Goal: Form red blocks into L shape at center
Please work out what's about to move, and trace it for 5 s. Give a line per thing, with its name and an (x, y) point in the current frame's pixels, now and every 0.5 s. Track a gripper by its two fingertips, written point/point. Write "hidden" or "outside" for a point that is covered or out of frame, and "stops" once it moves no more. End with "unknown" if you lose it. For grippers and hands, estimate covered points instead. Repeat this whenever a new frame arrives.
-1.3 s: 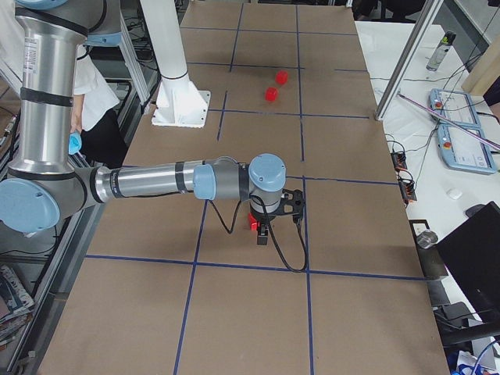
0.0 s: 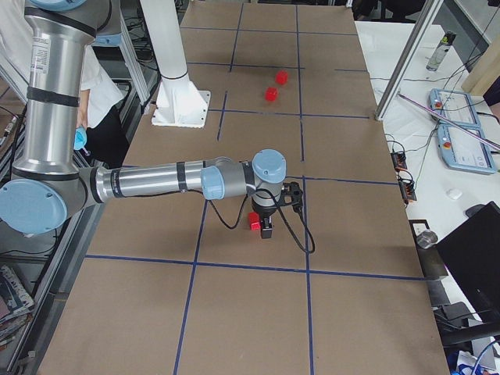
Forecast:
red cube: (255, 221) (255, 221) (256, 221) (256, 221) (256, 222) (257, 199) (260, 162) (264, 124) (264, 108) stops
robot's right gripper: (260, 210)/(264, 234) (258, 203)/(264, 225) (254, 204)/(261, 225) (258, 205)/(264, 225) (256, 210)/(261, 228) (258, 205)/(262, 216) (265, 154)/(268, 165) (266, 112)/(266, 120) (266, 102)/(265, 109) stops

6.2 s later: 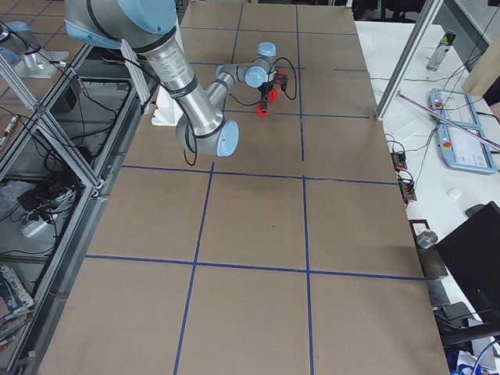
robot's left gripper: outside outside outside/(275, 3) (280, 33)/(274, 37) (276, 66)/(270, 72) (273, 83)/(268, 91) (276, 86)/(271, 94) (276, 90)/(273, 95) (281, 93)/(278, 99) (283, 100)/(281, 106) (279, 102)/(277, 108)
robot's right gripper: (264, 100)/(264, 112) (271, 90)/(271, 104) (277, 99)/(276, 115) (277, 120)/(279, 137) (275, 132)/(278, 150) stops

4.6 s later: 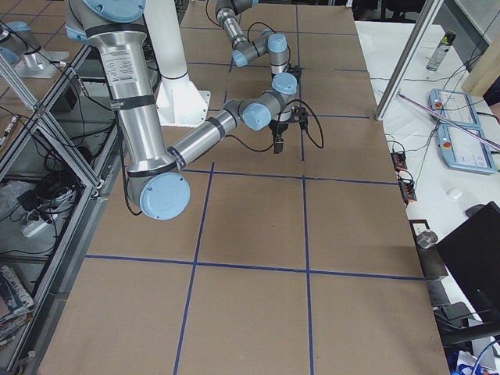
robot's left gripper: (282, 100)/(280, 106) (279, 102)/(277, 109) (276, 104)/(274, 110) (275, 105)/(273, 111) (274, 106)/(272, 112) (273, 106)/(271, 113) (275, 101)/(271, 112) (284, 89)/(282, 98) (296, 70)/(291, 79) (293, 61)/(287, 69) (285, 66)/(281, 73)

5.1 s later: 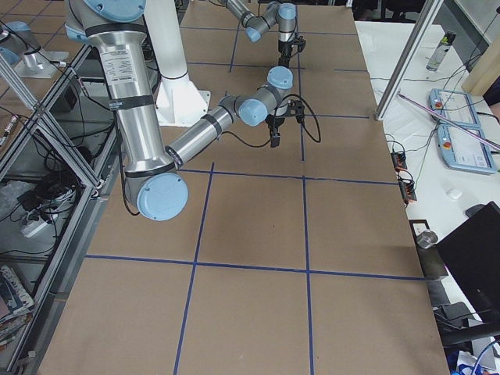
robot's left gripper: (285, 67)/(281, 74) (283, 69)/(278, 77) (283, 71)/(279, 78) (286, 72)/(284, 77) (283, 69)/(286, 75) (272, 79)/(280, 82) (270, 84)/(280, 85) (267, 91)/(277, 92) (265, 95)/(275, 96) stops

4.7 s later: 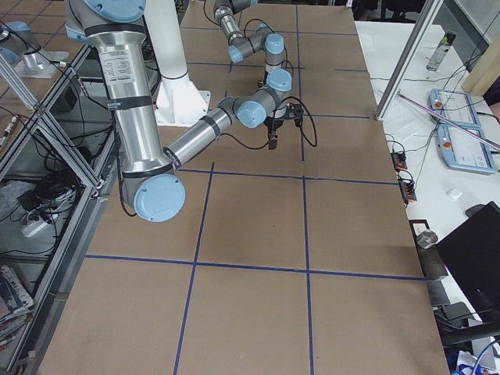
robot's left gripper: (265, 97)/(274, 98) (265, 97)/(275, 98) (266, 97)/(276, 98) (266, 98)/(276, 98) (265, 98)/(275, 99) (261, 97)/(278, 98) (264, 86)/(281, 88) (271, 61)/(285, 65) (280, 31)/(289, 38) (282, 2)/(284, 10) outside
robot's right gripper: (269, 130)/(271, 148) (270, 130)/(271, 148) (269, 130)/(271, 148) (269, 130)/(271, 148) (269, 130)/(270, 148) (269, 130)/(270, 147) (270, 129)/(271, 147) (281, 145)/(279, 165) (289, 168)/(286, 190) (287, 193)/(288, 217) (277, 205)/(281, 231)

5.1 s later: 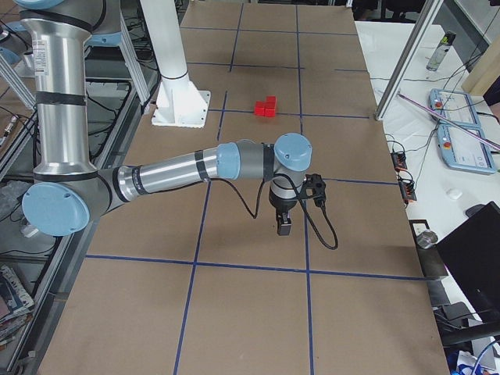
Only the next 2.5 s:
robot's right gripper: (277, 205)/(280, 232) (275, 208)/(279, 234) (268, 212)/(272, 238) (265, 214)/(268, 240) (262, 216)/(265, 242) (259, 217)/(261, 243)

